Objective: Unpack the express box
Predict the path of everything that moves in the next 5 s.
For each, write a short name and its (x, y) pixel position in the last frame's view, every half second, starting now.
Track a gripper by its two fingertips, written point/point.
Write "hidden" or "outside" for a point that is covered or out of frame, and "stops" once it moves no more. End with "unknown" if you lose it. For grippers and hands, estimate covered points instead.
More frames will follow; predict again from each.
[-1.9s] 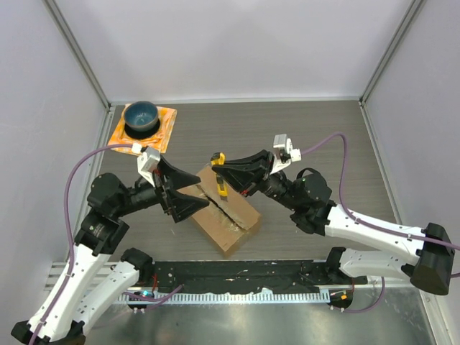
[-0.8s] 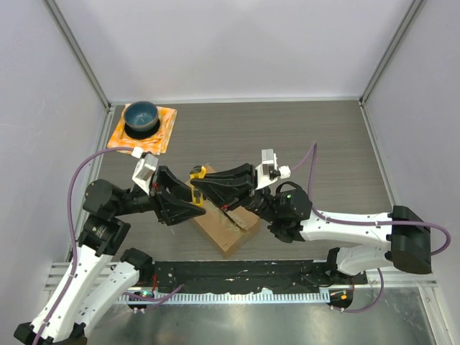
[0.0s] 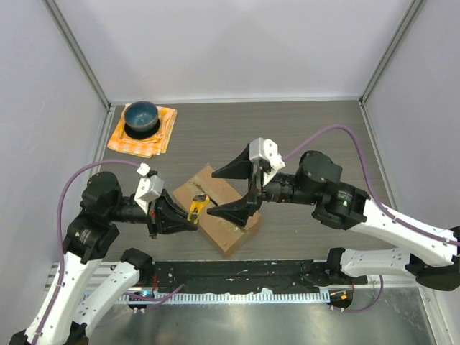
brown cardboard box: (218, 210) (218, 210) (218, 210) (218, 210) (218, 210) (218, 210) (218, 210) (218, 210) (219, 210) (220, 210) (225, 199)
yellow utility knife: (197, 209) (198, 207) (197, 204) (199, 201) (212, 195) (225, 189) (240, 184) (263, 182) (269, 177) (271, 172) (281, 168)
robot's left gripper: (198, 222)/(198, 223) (198, 221)/(198, 222) (199, 217)/(199, 218) (199, 216)/(199, 217) (199, 215)/(199, 216) (197, 207)/(199, 225) (191, 188)/(196, 219) (226, 202)/(217, 227) (238, 190)/(228, 212) (230, 185)/(221, 205) (227, 181)/(224, 186)
robot's right gripper: (207, 208)/(211, 174) (196, 223)/(195, 197) (192, 216)/(191, 201) (190, 208)/(189, 205) (191, 217)/(190, 209) (188, 214)/(187, 209) (241, 179)/(244, 176) (265, 174)/(269, 174) (265, 176)/(268, 175) (262, 174)/(265, 173) (275, 169)/(278, 169)

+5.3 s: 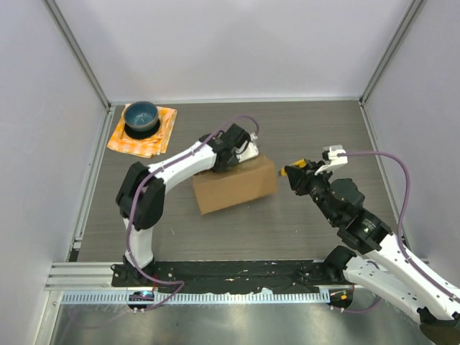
brown cardboard box: (234, 181) (222, 154) (223, 159) (225, 164) (225, 165) (230, 167) (244, 168) (247, 169) (254, 169) (241, 176) (231, 182)
yellow utility knife: (293, 167) (296, 164) hidden hidden (229, 203) (247, 192) (244, 193) (252, 196) (262, 195) (268, 194) (267, 192)
robot's left gripper: (214, 161)/(214, 162) (193, 155)/(193, 155) (202, 174)/(203, 174) (206, 187)/(207, 187) (216, 186)/(216, 186) (224, 189)/(225, 189) (233, 189)/(233, 188) (234, 188)/(235, 188) (226, 193)/(247, 187) (208, 190)/(225, 198) (200, 194)/(215, 205)
robot's right gripper: (287, 166)/(291, 166) (284, 164)/(288, 162) (203, 186)/(204, 181) (196, 202)/(196, 196) (221, 203)/(223, 199) (241, 191)/(244, 188) (235, 194)/(238, 191) (246, 197)/(249, 194) (257, 193)/(261, 190) stops

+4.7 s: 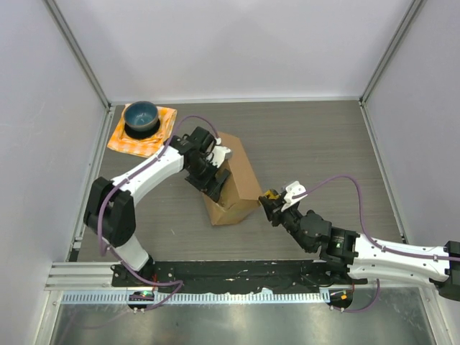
brown cardboard box: (231, 179) (231, 183) (252, 181) (263, 178) (266, 178) stops
yellow utility knife: (270, 195) (265, 191) (263, 178) (254, 183) (244, 185) (235, 179) (229, 177) (224, 189) (221, 195) (237, 182) (293, 148)
robot's left gripper: (202, 190)/(217, 201) (203, 196)/(218, 207) (232, 196)/(233, 197) (241, 190)/(242, 190) (222, 182)/(243, 184) (206, 151)/(229, 158) (207, 161)/(227, 179) (206, 169)/(224, 192) (203, 169)/(221, 193) (203, 151)/(221, 173) (211, 180)/(222, 203)
robot's right gripper: (261, 196)/(265, 194) (257, 193)/(260, 191) (254, 183)/(258, 181) (246, 192)/(249, 188) (248, 196)/(251, 193) (232, 180)/(235, 177) (220, 181)/(223, 178) (217, 198)/(219, 194) (215, 196)/(217, 193) (228, 186)/(231, 182) (291, 145)/(296, 145)

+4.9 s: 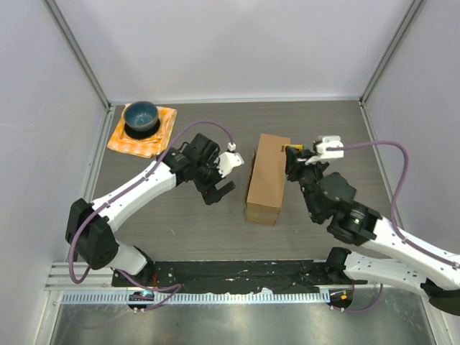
brown cardboard box: (267, 179) (267, 179) (253, 174) (246, 175) (246, 175) (246, 175) (245, 174) (242, 169) (239, 167) (236, 167) (232, 167)
yellow utility knife: (293, 148) hidden hidden hidden (294, 147) (282, 177) (271, 202) (264, 212) (259, 213) (254, 210) (249, 208)
robot's left gripper: (208, 178)/(219, 200) (215, 188)/(223, 211) (231, 206)/(234, 230) (233, 198)/(237, 224) (205, 138)/(215, 165) (235, 154)/(223, 180) (251, 170)/(237, 194) (252, 164)/(243, 189) (237, 161)/(230, 186) stops
robot's right gripper: (287, 147)/(292, 146) (307, 146)/(311, 147) (268, 143)/(271, 144) (264, 140)/(267, 140) (286, 147)/(289, 146) (273, 182)/(276, 180) (263, 207)/(264, 205) (255, 219)/(257, 216) (253, 205)/(256, 201) (244, 206)/(246, 202) (242, 207)/(245, 204)

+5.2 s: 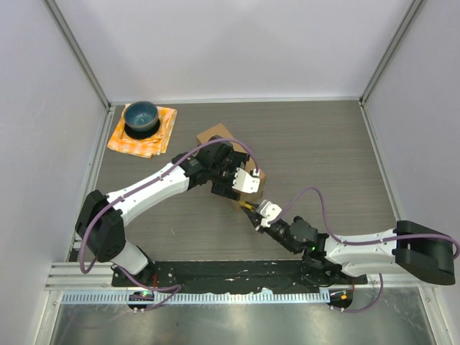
brown cardboard box: (231, 167) (231, 167) (231, 168) (231, 168) (231, 168) (229, 167) (226, 166) (224, 167) (222, 169) (224, 169) (226, 171)
yellow utility knife: (248, 207) (248, 207) (247, 208) (247, 208) (246, 207) (243, 206) (240, 204) hidden hidden (232, 227) (240, 216)
robot's left gripper: (238, 163)/(231, 189) (237, 166)/(231, 191) (238, 167)/(231, 192) (238, 167)/(231, 193) (237, 169)/(230, 194) (237, 170)/(230, 195) (231, 167)/(226, 192) (234, 165)/(230, 190) (229, 164)/(226, 188) (234, 164)/(230, 188) (229, 148)/(234, 176)
robot's right gripper: (242, 206)/(244, 202) (241, 206)/(244, 203) (243, 205)/(245, 202) (241, 205)/(244, 202) (242, 206)/(245, 203) (240, 206)/(244, 204) (237, 204)/(241, 202) (239, 205)/(243, 204) (232, 206)/(235, 204) (229, 231)/(232, 228) (241, 217)/(244, 215)

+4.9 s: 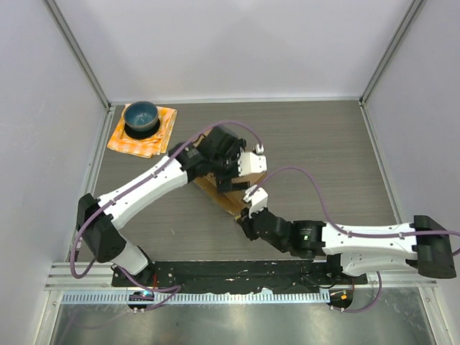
brown cardboard box: (226, 171) (226, 171) (225, 169) (225, 168) (225, 167) (227, 168) (230, 168) (229, 142) (229, 158) (230, 177) (240, 188)
yellow utility knife: (240, 218) (243, 203) (257, 194) (261, 163) (249, 147) (243, 144) (242, 144) (254, 140) (268, 166) (244, 227) (250, 224)
blue packaged item: hidden hidden hidden hidden hidden hidden hidden (225, 139) (227, 163) (224, 183) hidden
robot's left gripper: (232, 157)/(235, 185) (176, 133)/(193, 152) (180, 128)/(195, 145) (188, 158)/(202, 173) (185, 177)/(201, 181) (195, 189)/(211, 186) (206, 190)/(208, 190) (198, 144)/(199, 144) (195, 155)/(195, 156) (196, 164)/(196, 164) (210, 180)/(210, 180)
robot's right gripper: (239, 220)/(242, 217) (242, 204)/(245, 202) (254, 196)/(258, 195) (261, 162)/(266, 161) (245, 150)/(249, 149) (240, 147)/(244, 146) (239, 147)/(243, 146) (251, 141)/(256, 140) (261, 167)/(264, 165) (238, 231)/(240, 227) (246, 223)/(249, 219)

